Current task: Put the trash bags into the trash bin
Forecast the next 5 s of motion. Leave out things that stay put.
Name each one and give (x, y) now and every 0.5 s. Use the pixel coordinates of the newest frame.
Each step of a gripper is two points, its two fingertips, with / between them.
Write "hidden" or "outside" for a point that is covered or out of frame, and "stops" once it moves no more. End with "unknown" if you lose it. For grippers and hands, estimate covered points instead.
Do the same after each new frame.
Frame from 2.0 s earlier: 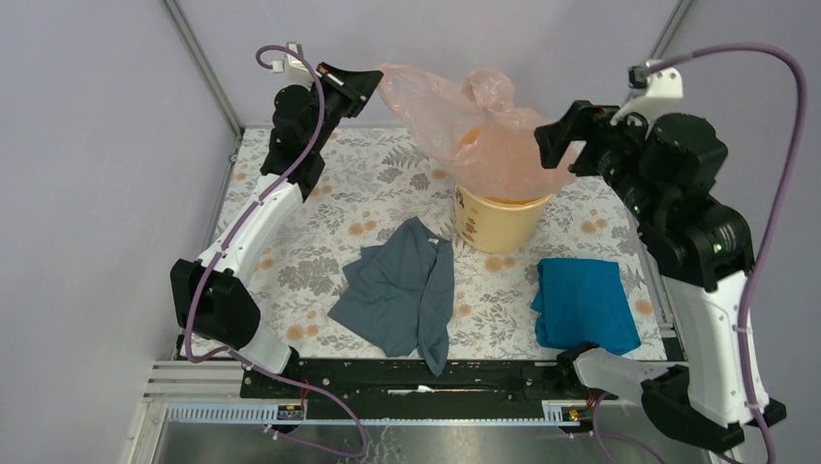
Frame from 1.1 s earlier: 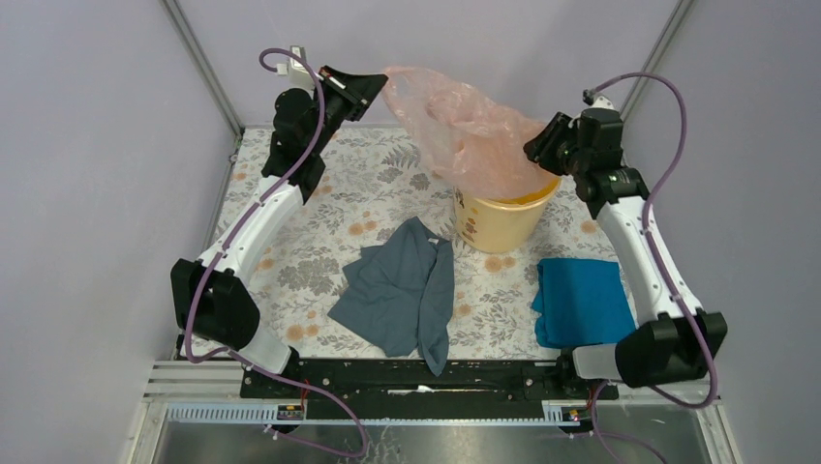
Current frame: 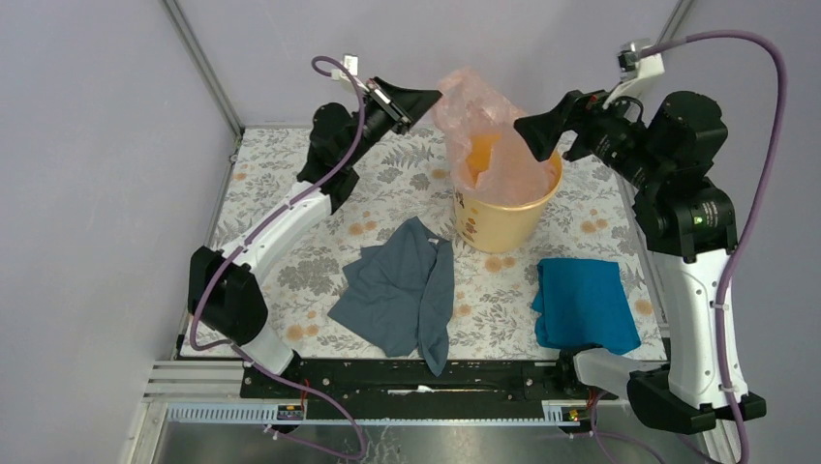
pink translucent trash bag: (493, 144) (494, 147) (495, 151) (497, 155) (498, 160) (498, 159) (497, 168) (495, 180) stops
robot's left gripper: (438, 91)/(438, 91) (446, 98)/(446, 98) (438, 110)/(438, 110) (432, 130)/(432, 130) (438, 151)/(438, 151) (442, 145)/(442, 145) (442, 157)/(442, 157) (444, 165)/(444, 165) (441, 170)/(441, 170) (439, 180)/(439, 180) (440, 183)/(440, 183)
robot's right gripper: (515, 121)/(553, 110) (472, 131)/(517, 109) (547, 134)/(547, 134) (524, 113)/(529, 114) (553, 169)/(553, 169) (549, 134)/(569, 139) (506, 156)/(543, 157) (486, 182)/(515, 185) (503, 148)/(540, 146) (492, 157)/(516, 134) (487, 155)/(504, 136)

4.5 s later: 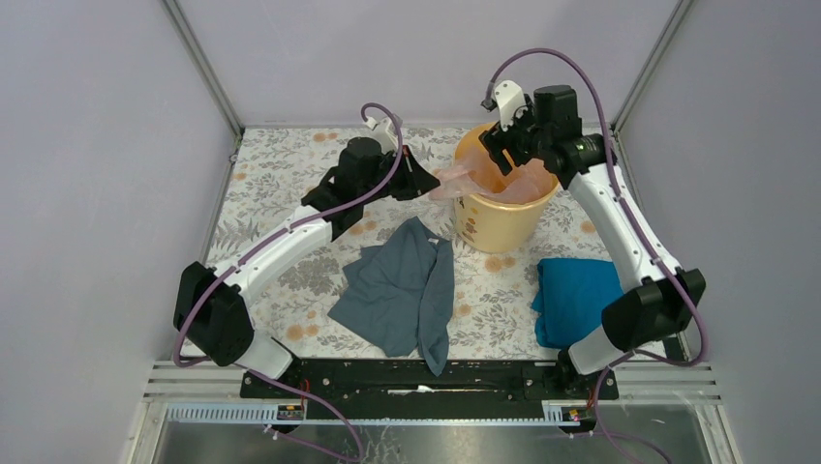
robot's left gripper: (439, 181)/(439, 181) (440, 183)/(440, 183) (438, 183)/(438, 183) (428, 185)/(428, 185) (427, 187)/(427, 187) (423, 211)/(423, 211) (421, 214)/(421, 214) (420, 188)/(420, 188) (394, 182)/(419, 179) (414, 191)/(444, 197) (425, 168)/(447, 172)
robot's right gripper: (491, 157)/(514, 134) (488, 154)/(504, 136) (515, 127)/(515, 127) (603, 111)/(603, 111) (599, 169)/(599, 169) (605, 213)/(605, 213) (604, 220)/(604, 220) (600, 200)/(603, 201) (570, 179)/(608, 186) (560, 188)/(592, 184) (560, 175)/(572, 173)

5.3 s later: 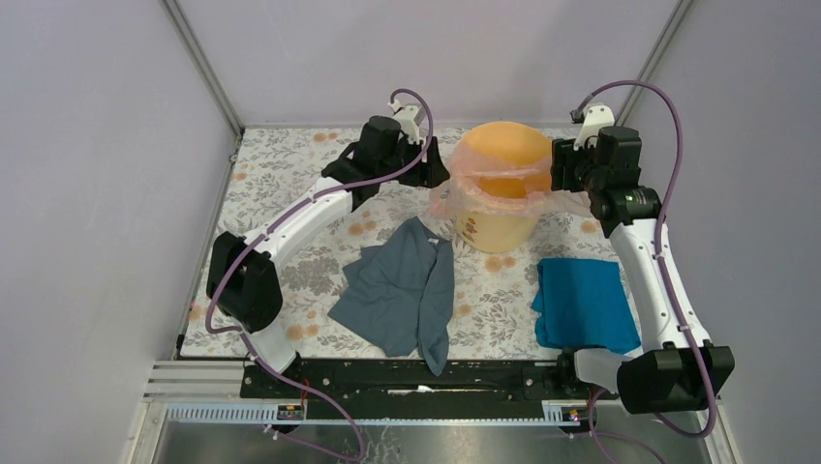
pink translucent trash bag: (504, 181) (504, 177) (503, 170) (502, 163) stops
robot's left gripper: (426, 171)/(448, 174) (439, 162)/(445, 163) (446, 151)/(446, 151) (450, 132)/(450, 132) (455, 131)/(455, 131) (443, 169)/(448, 168) (396, 152)/(423, 146) (424, 179)/(444, 181) (430, 183)/(447, 188) (441, 189)/(447, 191) (446, 196)/(446, 197)
robot's right gripper: (552, 170)/(579, 165) (562, 156)/(565, 156) (565, 145)/(565, 145) (561, 131)/(563, 131) (560, 131)/(562, 131) (559, 145)/(579, 149) (589, 150)/(622, 173) (579, 170)/(585, 198) (579, 161)/(576, 185) (574, 165)/(569, 190) (561, 176)/(561, 176)

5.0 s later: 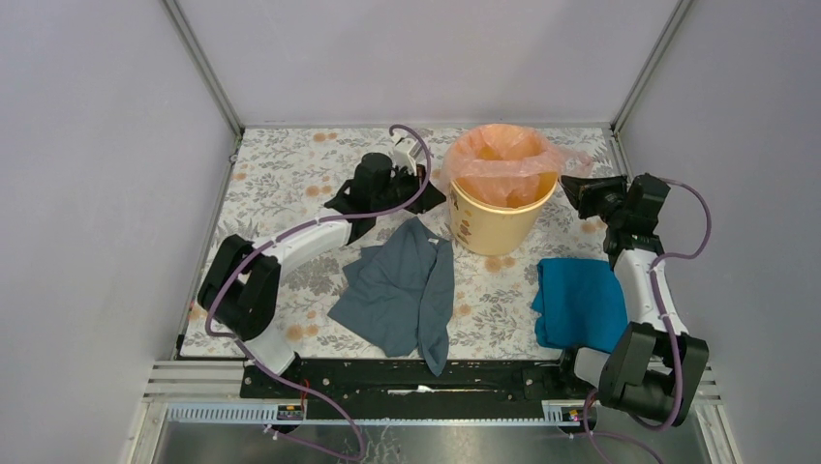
pink translucent trash bag: (508, 164) (500, 170) (498, 173) (495, 178) (494, 183) stops
robot's left gripper: (445, 197)/(446, 197) (438, 217)/(438, 217) (437, 224)/(437, 224) (439, 235)/(439, 235) (445, 247)/(445, 247) (442, 232)/(442, 232) (440, 224)/(440, 224) (439, 224)/(439, 224) (440, 225)/(440, 225) (429, 219)/(438, 218) (397, 220)/(425, 221)
robot's right gripper: (561, 177)/(561, 177) (561, 202)/(561, 202) (561, 209)/(561, 209) (557, 209)/(557, 209) (552, 208)/(552, 208) (550, 214)/(550, 214) (548, 217)/(557, 229) (558, 188)/(573, 203) (540, 216)/(549, 227) (567, 188)/(590, 206) (498, 143)/(538, 142)

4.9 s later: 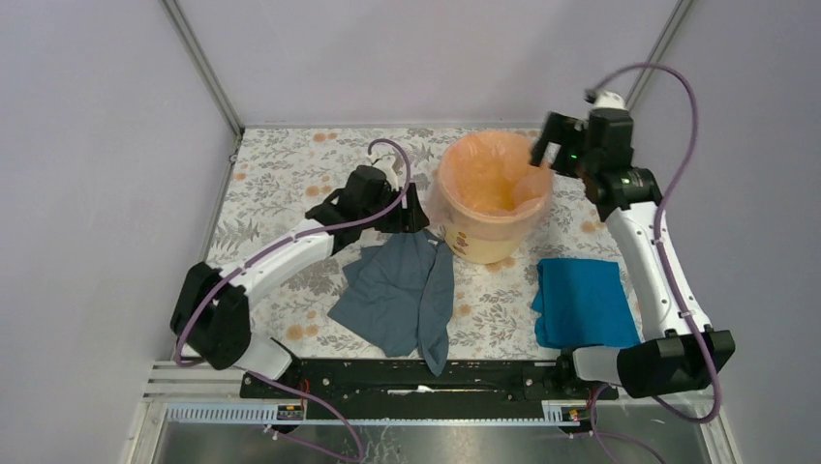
pink translucent trash bag: (493, 185) (490, 185) (490, 185) (492, 183) (497, 176) (499, 175) stops
robot's left gripper: (405, 221)/(428, 221) (387, 202)/(420, 207) (402, 204)/(433, 207) (415, 190)/(445, 188) (437, 174)/(467, 170) (427, 175)/(459, 175) (406, 167)/(441, 172) (400, 168)/(436, 173) (399, 169)/(435, 174) (413, 171)/(446, 177) (422, 176)/(453, 182)
robot's right gripper: (533, 150)/(571, 159) (468, 184)/(504, 178) (472, 156)/(508, 157) (483, 170)/(518, 172) (484, 181)/(518, 181) (475, 195)/(504, 194) (469, 219)/(498, 217) (469, 219)/(498, 217) (473, 187)/(506, 186) (469, 182)/(497, 187) (485, 168)/(512, 172)

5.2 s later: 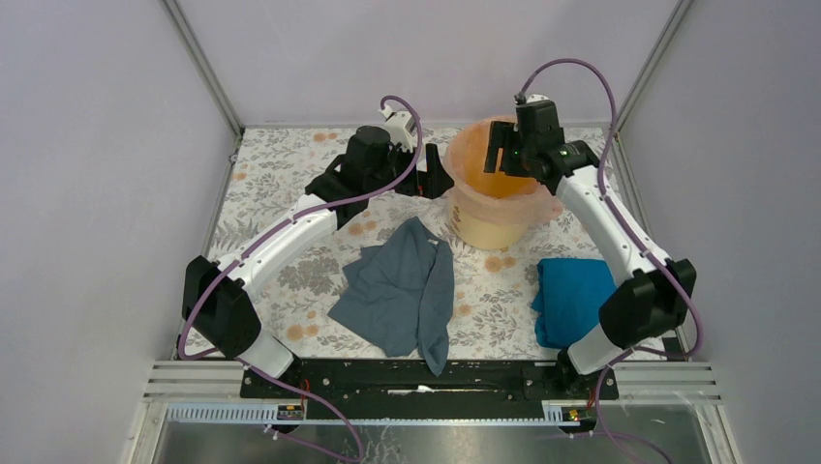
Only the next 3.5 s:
pink translucent trash bag: (502, 170) (503, 170) (461, 160) (410, 148) (365, 148) (358, 145) stops
yellow trash bin: (499, 183) (499, 183) (459, 172) (411, 161) (368, 159) (361, 158) stops
robot's left gripper: (421, 176)/(453, 182) (418, 173)/(450, 179) (402, 164)/(437, 169) (332, 136)/(368, 130) (315, 130)/(349, 121) (306, 127)/(337, 117) (320, 129)/(350, 120) (363, 154)/(395, 159)
robot's right gripper: (487, 164)/(519, 166) (535, 164)/(569, 171) (497, 170)/(522, 182) (423, 148)/(445, 159) (384, 130)/(405, 142) (376, 102)/(404, 111) (443, 156)/(479, 154) (568, 197)/(613, 193)

